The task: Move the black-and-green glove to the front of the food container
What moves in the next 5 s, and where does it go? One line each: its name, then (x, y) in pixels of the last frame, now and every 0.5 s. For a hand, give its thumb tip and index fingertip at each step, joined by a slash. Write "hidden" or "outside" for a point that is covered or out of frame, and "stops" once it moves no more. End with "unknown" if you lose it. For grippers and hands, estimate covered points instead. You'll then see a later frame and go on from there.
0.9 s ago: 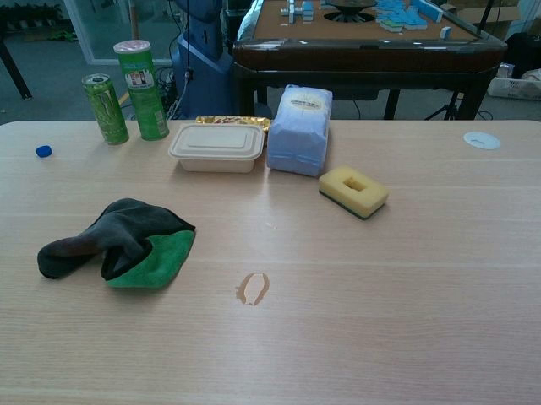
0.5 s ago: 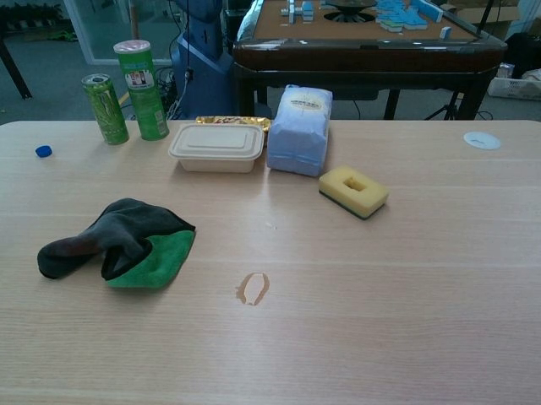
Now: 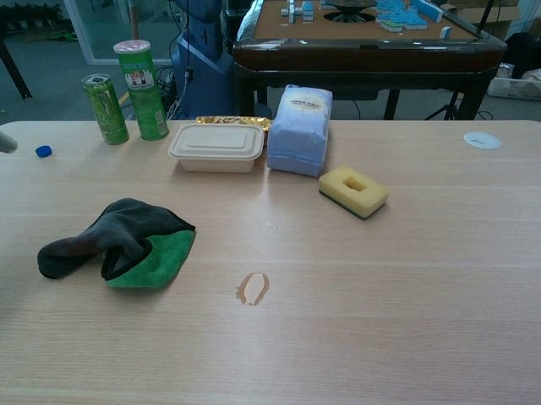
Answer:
black-and-green cloth glove: (125, 244) (125, 244) (125, 245) (121, 250) (108, 261) (164, 245) (242, 290) (243, 286) (223, 273) (239, 292) (255, 308)
five-fingered robot hand: (0, 221)/(15, 147) (80, 235)/(130, 165) (118, 251)/(151, 186) (137, 264)/(157, 211) (134, 262)/(141, 234) (182, 233)/(184, 211) (265, 283)/(269, 258) (270, 284)/(274, 260) (240, 270)/(247, 245) (263, 295)/(271, 270) (281, 308)/(289, 285)

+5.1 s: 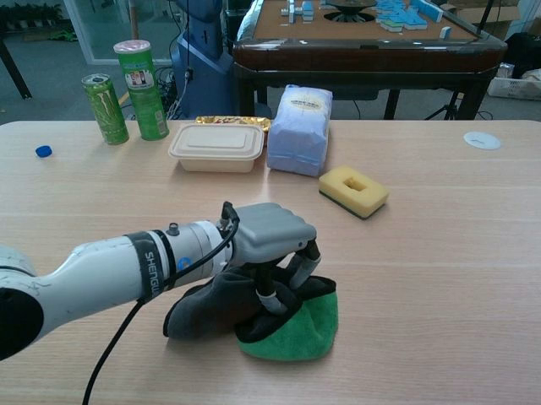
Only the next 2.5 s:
black-and-green cloth glove: (259, 311) (228, 262) (183, 193) (182, 203) stops
five-fingered robot hand: (284, 311)/(292, 287) (246, 257)/(254, 237) (194, 183)/(195, 161) (178, 179)/(202, 120) (124, 163)/(144, 94) outside

